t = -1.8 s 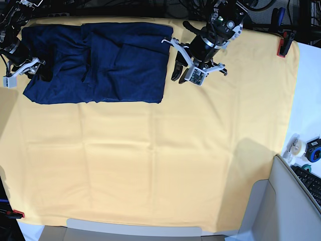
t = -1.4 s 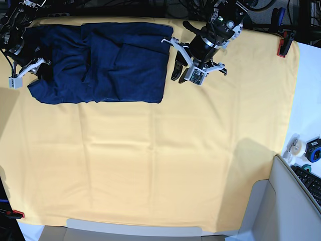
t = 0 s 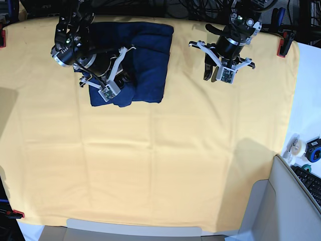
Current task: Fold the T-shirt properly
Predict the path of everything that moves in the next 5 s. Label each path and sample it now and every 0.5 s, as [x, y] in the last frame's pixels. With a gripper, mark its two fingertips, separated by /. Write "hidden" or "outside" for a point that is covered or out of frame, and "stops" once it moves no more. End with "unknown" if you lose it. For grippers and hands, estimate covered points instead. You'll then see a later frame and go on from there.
robot's right gripper: [129, 73]/[128, 74] [140, 72]/[139, 73] [146, 70]/[138, 77] [166, 65]/[154, 77] [109, 85]/[95, 87] [82, 71]/[74, 66] [90, 71]/[87, 69] [101, 75]/[101, 75] [149, 61]/[149, 62] [154, 51]/[153, 52] [165, 46]/[165, 47]

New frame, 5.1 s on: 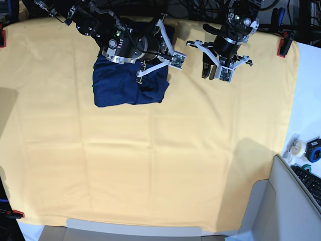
robot's left gripper: [206, 75]/[202, 73] [207, 80]/[202, 78] [213, 81]/[210, 80] [176, 67]/[175, 67] [185, 73]/[184, 73] [184, 72]/[184, 72] [186, 72]/[185, 72] [186, 72]/[185, 72] [186, 67]/[185, 67] [186, 63]/[186, 63] [186, 60]/[185, 60]
robot's right gripper: [164, 48]/[164, 48] [170, 39]/[163, 57] [159, 89]/[145, 106] [105, 93]/[105, 93] [124, 63]/[124, 63] [117, 71]/[117, 71] [138, 51]/[138, 51] [165, 51]/[165, 51] [143, 77]/[143, 77] [127, 79]/[127, 79] [156, 84]/[156, 84]

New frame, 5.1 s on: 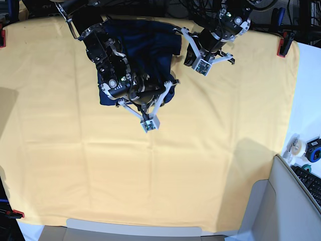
robot's left gripper: [186, 60]/[185, 60] [188, 55]/[187, 55] [211, 63]/[206, 61] [210, 62]/[204, 60] [209, 59]/[204, 57] [211, 59]/[203, 57] [212, 60]/[202, 57] [197, 40]/[184, 36] [191, 45]/[182, 44] [189, 42]/[179, 43] [180, 39]/[169, 39]
robot's right gripper: [160, 91]/[160, 91] [137, 115]/[135, 115] [99, 104]/[91, 102] [98, 91]/[91, 87] [113, 93]/[107, 90] [115, 95]/[108, 93] [127, 92]/[121, 90] [122, 88]/[121, 88] stops

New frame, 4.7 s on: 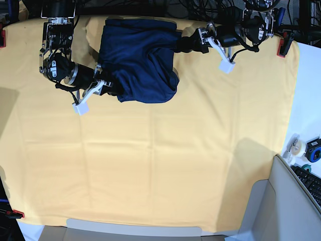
navy blue T-shirt: [139, 60] [139, 60] [139, 60] [145, 65] [147, 70] [144, 71] [143, 73] [143, 75] [144, 77] stops
robot's left gripper: [189, 41]/[178, 42] [175, 39]/[164, 37] [165, 35]/[159, 34] [176, 47]/[174, 47] [191, 73]/[190, 72] [172, 81]/[171, 80] [167, 93]/[166, 91] [168, 95]/[166, 94] [173, 104]/[165, 98] [188, 116]/[179, 112] [192, 117]/[182, 113]
robot's right gripper: [123, 86]/[121, 86] [123, 86]/[121, 86] [123, 87]/[121, 86] [117, 88]/[116, 87] [112, 72]/[110, 72] [109, 51]/[107, 50] [109, 44]/[108, 43] [109, 44]/[108, 43] [111, 47]/[105, 45] [110, 58]/[103, 55] [83, 53]/[77, 49]

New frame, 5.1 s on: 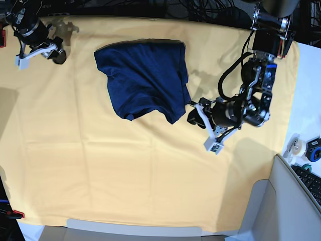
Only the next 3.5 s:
robot's left gripper: [195, 119]/[187, 115] [175, 64]/[175, 64] [156, 64]/[156, 64] [170, 55]/[170, 55] [178, 53]/[178, 53] [237, 58]/[237, 58] [262, 16]/[262, 16] outside
robot's right gripper: [71, 56]/[65, 52] [111, 93]/[110, 93] [139, 90]/[139, 90] [135, 99]/[135, 99] [115, 110]/[115, 110] [41, 96]/[41, 96] [54, 5]/[53, 4] outside

